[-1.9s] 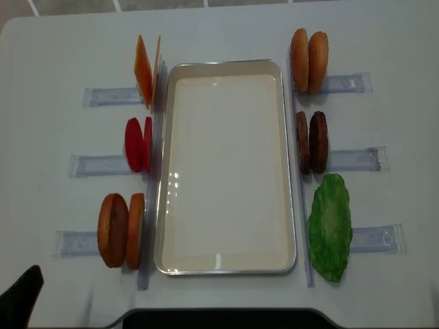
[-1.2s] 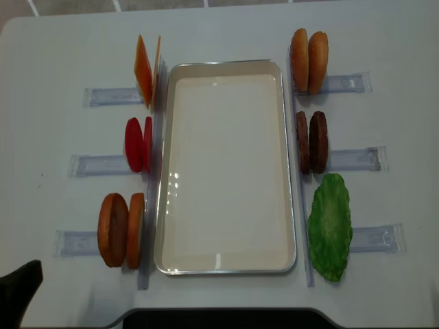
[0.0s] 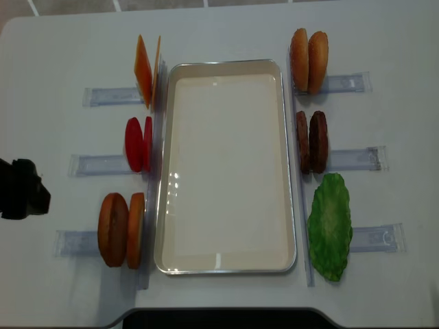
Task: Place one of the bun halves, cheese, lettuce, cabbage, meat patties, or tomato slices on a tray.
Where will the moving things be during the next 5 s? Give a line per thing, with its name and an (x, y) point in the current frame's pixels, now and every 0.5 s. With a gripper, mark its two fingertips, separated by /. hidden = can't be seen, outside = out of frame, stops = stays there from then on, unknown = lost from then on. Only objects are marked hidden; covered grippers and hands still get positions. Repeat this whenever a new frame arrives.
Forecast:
black robot gripper: (48, 204)/(1, 208) (49, 209)/(3, 213) (70, 214)/(24, 217) (97, 225)/(51, 226) (119, 225)/(73, 226) (138, 219)/(93, 219) (152, 218)/(108, 217) (155, 227)/(113, 224) (150, 235)/(115, 230) (136, 238)/(115, 234) (130, 237)/(116, 233)

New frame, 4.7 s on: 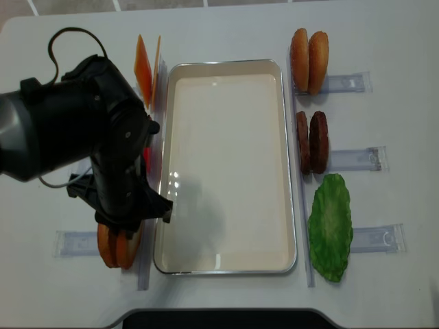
bun half with pale cut face: (129, 232) (130, 230) (132, 229) (141, 222) (162, 208) (182, 195) (199, 192) (216, 189) (232, 190) (237, 198) (237, 196)
black robot gripper: (130, 238)/(116, 234) (130, 236)/(116, 233) (129, 234)/(115, 231) (137, 227)/(124, 225) (156, 213)/(143, 212) (175, 201)/(161, 201) (193, 198)/(180, 198) (210, 194)/(198, 196) (227, 195)/(215, 197) (233, 201)/(221, 203) (232, 199)/(220, 201)

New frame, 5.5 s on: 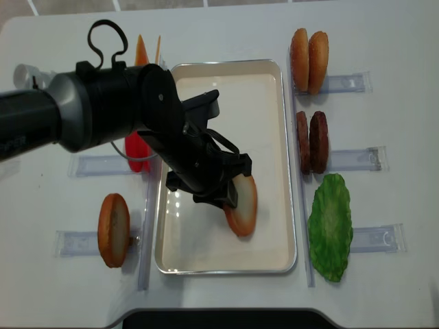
bun half with pale cut face: (240, 204) (240, 205) (235, 207) (230, 208) (226, 213) stops
black robot gripper: (235, 207)/(223, 209) (235, 208)/(222, 211) (234, 211)/(214, 214) (233, 214)/(205, 218) (229, 220)/(196, 222) (220, 223)/(185, 222) (209, 216)/(171, 212) (197, 209)/(155, 201) (185, 198)/(141, 188) (173, 182)/(128, 174) (150, 160)/(104, 155)

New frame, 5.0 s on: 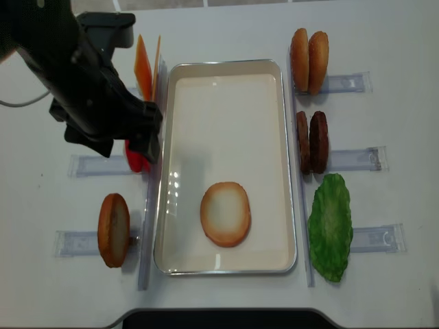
black robot gripper: (154, 163)/(108, 157) (106, 152)/(59, 153) (62, 163)/(14, 169) (53, 212)/(6, 219) (34, 244)/(0, 249) (36, 273)/(0, 276) (35, 276)/(0, 278) (32, 273)/(0, 275) (22, 267)/(0, 268) (15, 263)/(0, 264) (15, 263)/(0, 264)

